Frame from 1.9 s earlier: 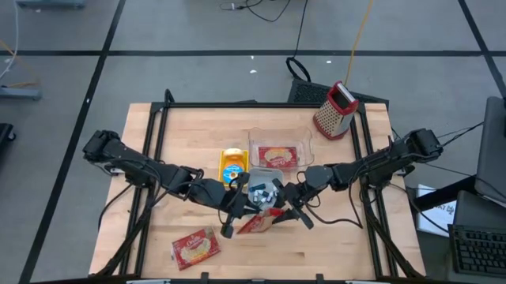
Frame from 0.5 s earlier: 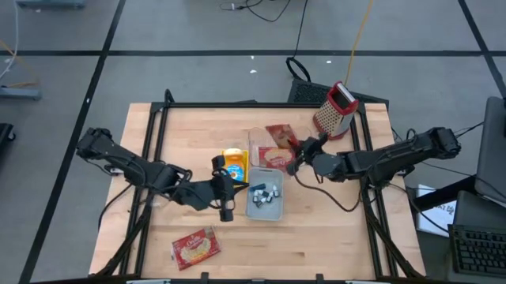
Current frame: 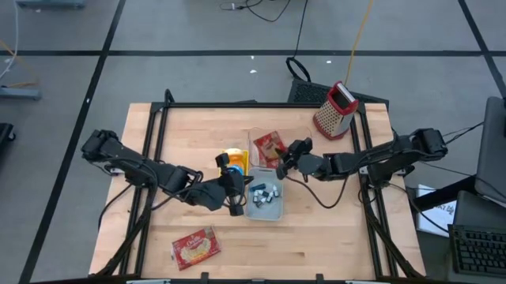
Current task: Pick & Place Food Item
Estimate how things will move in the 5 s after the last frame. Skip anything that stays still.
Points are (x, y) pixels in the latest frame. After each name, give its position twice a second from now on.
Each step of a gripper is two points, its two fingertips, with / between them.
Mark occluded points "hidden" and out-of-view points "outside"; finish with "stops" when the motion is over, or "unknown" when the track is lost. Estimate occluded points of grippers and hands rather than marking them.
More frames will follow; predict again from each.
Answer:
red snack packet: (270, 148) (274, 153) (280, 151) (285, 148) (286, 148) stops
robot's left gripper: (254, 177)/(254, 178) (253, 178)/(253, 178) (253, 177)/(253, 177) (253, 176)/(253, 177) (254, 184)/(255, 186) (255, 181)/(255, 182) (256, 180)/(256, 181) (233, 232)/(233, 233) (186, 260)/(187, 261) (185, 273)/(191, 282) (176, 264)/(181, 272)
robot's right gripper: (276, 148)/(277, 148) (276, 156)/(280, 152) (279, 154)/(285, 146) (290, 154)/(296, 147) (284, 163)/(289, 156) (293, 147)/(295, 145) (291, 152)/(291, 152) (283, 171)/(283, 171) (286, 190)/(286, 190) stops

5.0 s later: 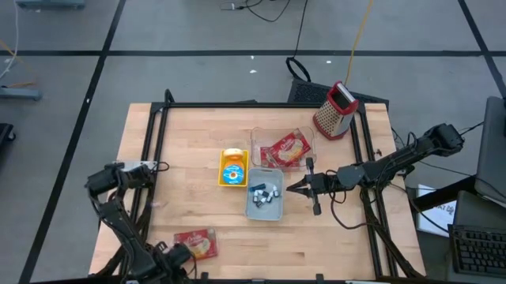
red snack packet: (195, 245) (201, 238) (205, 235) (208, 235) (211, 236) (219, 237) (226, 237) (228, 236) (222, 230) (229, 220) (236, 211)
robot's left gripper: (176, 264)/(181, 272) (185, 241)/(188, 248) (177, 232)/(179, 240) (175, 219)/(175, 226) (186, 225)/(186, 233) (198, 226)/(198, 234) (207, 226)/(207, 229) (200, 225)/(200, 225) (203, 219)/(203, 219) (222, 202)/(222, 202) (237, 202)/(237, 202)
robot's right gripper: (286, 189)/(286, 189) (286, 189)/(286, 189) (286, 187)/(286, 187) (286, 186)/(286, 186) (286, 185)/(286, 185) (286, 185)/(286, 185) (286, 185)/(286, 185) (286, 185)/(286, 185) (286, 185)/(286, 185) (277, 186)/(276, 184) (258, 201)/(254, 188)

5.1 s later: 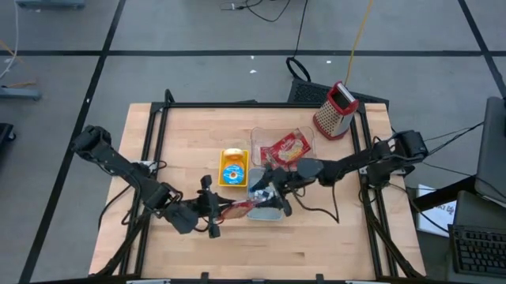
red snack packet: (237, 209) (237, 209) (243, 210) (259, 190) (275, 153) (278, 148) (275, 152) (280, 148) (278, 153) stops
robot's left gripper: (237, 202)/(237, 202) (238, 202)/(238, 202) (238, 206)/(238, 206) (234, 203)/(234, 203) (236, 198)/(236, 199) (238, 192)/(238, 193) (239, 191)/(239, 193) (239, 191)/(239, 193) (239, 189)/(240, 191) (239, 189)/(240, 191) (219, 186)/(219, 188)
robot's right gripper: (255, 205)/(250, 191) (245, 209)/(241, 198) (246, 209)/(246, 208) (264, 200)/(264, 199) (293, 139)/(293, 139) (285, 146)/(285, 145) (278, 149)/(280, 147) (282, 149)/(288, 142) (285, 162)/(289, 155) (287, 161)/(290, 155) (306, 148)/(309, 142)

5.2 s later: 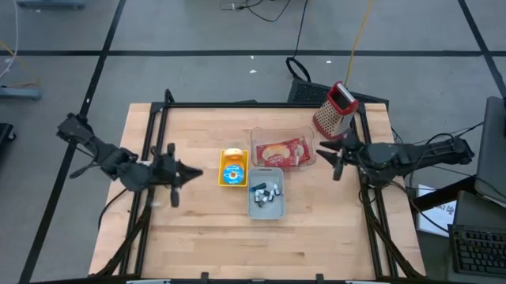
robot's left gripper: (204, 173)/(204, 175) (202, 164)/(202, 165) (194, 156)/(195, 158) stops
robot's right gripper: (317, 149)/(319, 143) (321, 154)/(323, 148) (325, 154)/(326, 147) (323, 164)/(323, 157) (317, 171)/(317, 164) stops

